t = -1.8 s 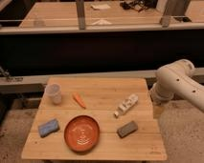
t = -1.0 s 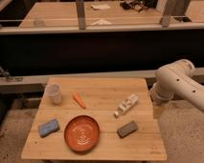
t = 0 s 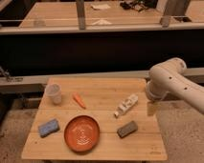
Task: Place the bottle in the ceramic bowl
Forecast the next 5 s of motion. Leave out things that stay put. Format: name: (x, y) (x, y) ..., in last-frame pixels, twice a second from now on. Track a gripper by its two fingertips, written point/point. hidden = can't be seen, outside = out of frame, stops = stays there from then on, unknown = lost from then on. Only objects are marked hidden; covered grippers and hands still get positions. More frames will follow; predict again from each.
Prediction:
robot's right gripper: (150, 114)/(144, 92) (148, 114)/(141, 92) (144, 112)/(137, 92) (142, 112)/(134, 92) (141, 112)/(132, 93) (140, 113)/(130, 94) (139, 113)/(128, 95) (138, 114)/(127, 97) (137, 113)/(126, 98) (136, 113)/(126, 100) (135, 113)/(126, 101)

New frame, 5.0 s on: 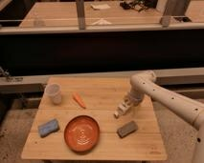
clear plastic bottle with white cap: (127, 106) (128, 112) (126, 110) (126, 109) (125, 109) (124, 109) (122, 109) (117, 111) (113, 113) (108, 115) (103, 117)
robot's right gripper: (135, 113)/(126, 101) (134, 114)/(125, 101) (131, 111)/(125, 103) (132, 113)/(124, 103) (128, 108)/(126, 105) (125, 108)/(122, 104) (123, 107)/(121, 105) (120, 109)/(117, 107) (115, 111)/(112, 108) (110, 113)/(107, 111) (103, 115)/(100, 113)

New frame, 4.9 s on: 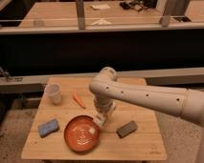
clear plastic bottle with white cap: (104, 117) (99, 119) (94, 121) (91, 124) (89, 125) (87, 126) (86, 127) (85, 128) (84, 128) (82, 128) (85, 128)
robot's right gripper: (104, 115)/(101, 113) (99, 117)/(95, 114) (94, 118)/(92, 117) (91, 120)/(89, 119) (90, 122)/(86, 121) (89, 124)/(83, 121) (89, 126)/(80, 122) (89, 127)/(78, 122) (89, 128)/(76, 122) (91, 129)/(73, 121) (90, 129)/(73, 122)

